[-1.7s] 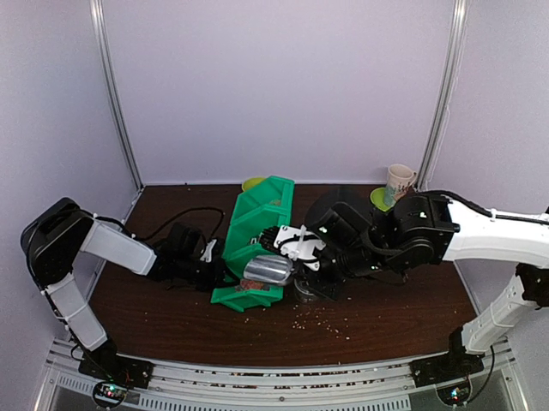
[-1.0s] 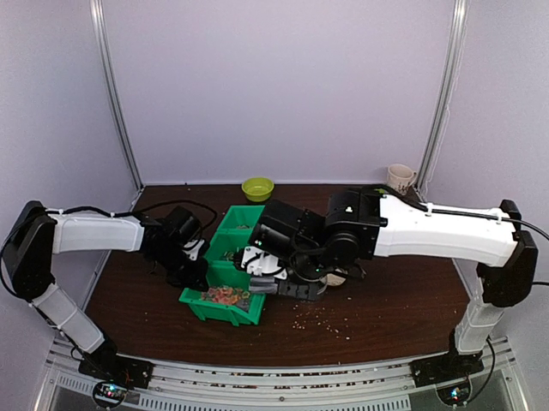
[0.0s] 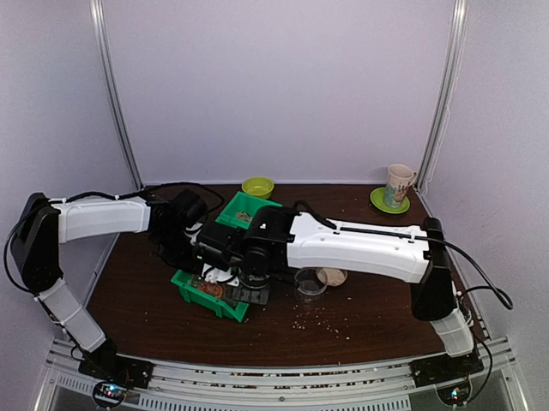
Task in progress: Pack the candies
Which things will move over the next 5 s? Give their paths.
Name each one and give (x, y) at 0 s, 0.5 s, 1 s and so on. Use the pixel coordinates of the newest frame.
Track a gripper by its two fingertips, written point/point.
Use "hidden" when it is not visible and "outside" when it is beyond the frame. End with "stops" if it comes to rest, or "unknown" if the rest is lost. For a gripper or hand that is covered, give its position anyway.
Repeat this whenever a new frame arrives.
green three-compartment bin: (230, 256) (228, 255) (223, 251) (218, 250) (225, 254) (231, 254) (233, 255) stops
metal scoop: (218, 285) (212, 284) (206, 281) (204, 282) (206, 284) (214, 286) (225, 284) (234, 280) (240, 276) (255, 271) (287, 260)
robot's left gripper: (195, 270)/(198, 271) (193, 268)/(196, 269) (185, 265)/(188, 266) (178, 264)/(181, 265) (187, 270)/(190, 271) (192, 271)/(195, 272) (195, 273)/(198, 274) (201, 272)/(203, 273) stops
robot's right gripper: (252, 284)/(252, 281) (242, 285)/(243, 282) (233, 283)/(234, 280) (235, 288)/(236, 285) (221, 286)/(222, 284) (233, 290)/(234, 288) (241, 291)/(243, 288) (252, 288)/(254, 286) (260, 287)/(261, 284) (268, 283)/(269, 281) (307, 272)/(309, 269)

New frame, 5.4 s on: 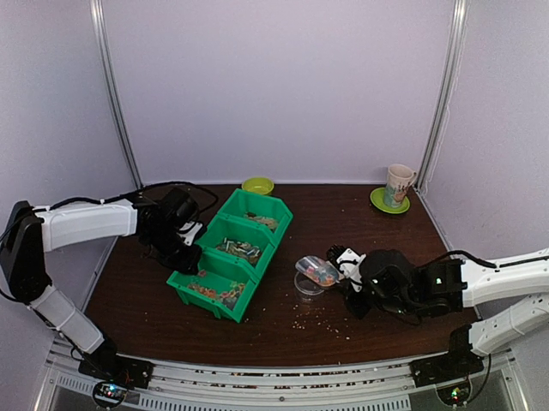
metal scoop: (323, 273) (335, 280) (338, 283) (337, 283) (332, 283) (327, 283) (314, 269) (297, 257) (279, 269) (261, 280) (243, 288)
robot's left gripper: (193, 271)/(196, 271) (190, 261)/(193, 262) (191, 265)/(194, 266) (192, 268)/(194, 268) (192, 268)/(194, 268) (192, 268)/(194, 268) (192, 268)/(195, 269) (208, 280)/(210, 280) (215, 284)/(217, 283) (201, 282)/(204, 282) (197, 281)/(200, 282)
robot's right gripper: (337, 286)/(339, 284) (352, 293)/(354, 291) (355, 294)/(357, 291) (355, 292)/(357, 290) (346, 290)/(348, 287) (339, 287)/(341, 284) (339, 273)/(340, 270) (311, 252)/(312, 249) (292, 254)/(293, 251) (279, 279)/(280, 275) (265, 292)/(266, 289)

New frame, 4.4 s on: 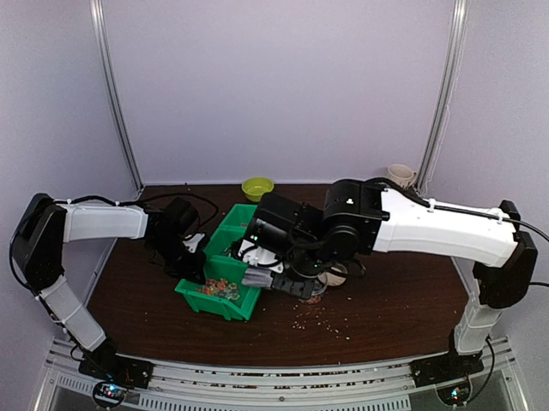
metal scoop: (263, 279) (246, 287) (228, 295) (212, 296) (211, 295) (213, 293) (222, 291) (229, 289) (243, 283) (260, 266) (290, 259)
robot's right gripper: (282, 277)/(283, 273) (267, 292)/(267, 288) (254, 295)/(254, 292) (237, 295)/(238, 292) (227, 298)/(228, 295) (230, 300)/(232, 298) (238, 299)/(239, 297) (247, 299)/(248, 296) (258, 293)/(260, 290) (277, 281)/(279, 278) (306, 275)/(308, 273)

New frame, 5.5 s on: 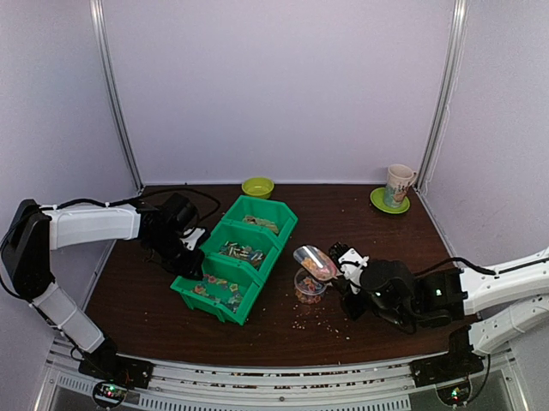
green three-compartment bin: (237, 258) (237, 258) (237, 258) (237, 258) (237, 258) (237, 258) (237, 258) (240, 258) (251, 263) (244, 265) (235, 267)
metal scoop: (321, 267) (328, 278) (335, 287) (335, 290) (334, 290) (332, 288) (315, 285) (291, 281) (269, 275) (253, 286) (236, 300)
robot's left gripper: (199, 277)/(201, 277) (199, 277)/(201, 277) (199, 277)/(201, 277) (199, 277)/(201, 277) (199, 277)/(201, 277) (199, 277)/(201, 277) (199, 277)/(201, 277) (199, 277)/(201, 277) (219, 287)/(221, 287) (211, 285)/(214, 285) (200, 283)/(203, 283)
robot's right gripper: (334, 282)/(336, 280) (347, 293)/(349, 291) (351, 299)/(353, 297) (351, 297)/(353, 295) (352, 295)/(354, 292) (353, 290)/(355, 287) (344, 282)/(346, 279) (302, 280)/(303, 276) (287, 272)/(288, 268) (284, 280)/(285, 276) (273, 294)/(273, 290)

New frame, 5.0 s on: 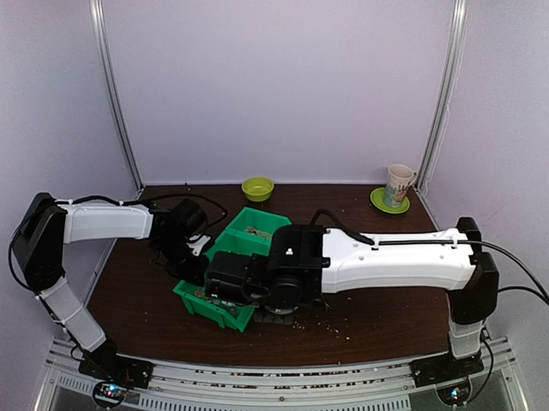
metal scoop: (235, 301) (223, 302) (211, 304) (207, 304) (210, 303) (213, 302) (220, 301) (226, 299) (233, 296) (243, 287) (258, 278)
robot's right gripper: (272, 294)/(272, 291) (257, 298)/(258, 295) (242, 300)/(242, 297) (226, 304)/(226, 301) (229, 308)/(229, 305) (228, 309)/(228, 306) (236, 309)/(237, 306) (243, 306)/(244, 303) (252, 302)/(253, 300) (265, 299)/(266, 296) (270, 285)/(272, 282)

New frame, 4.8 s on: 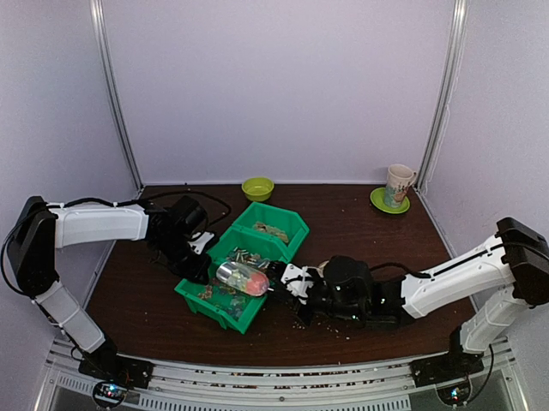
metal scoop: (249, 281) (276, 271) (304, 262) (325, 279) (332, 285) (332, 288) (331, 289) (330, 290) (329, 283) (321, 252) (306, 240)
robot's right gripper: (269, 292)/(270, 289) (286, 268)/(288, 265) (320, 278)/(322, 276) (343, 294)/(345, 292) (347, 300)/(349, 297) (348, 299)/(350, 297) (349, 297)/(351, 295) (347, 294)/(349, 291) (348, 284)/(349, 281) (337, 258)/(339, 255) (323, 250)/(326, 247)

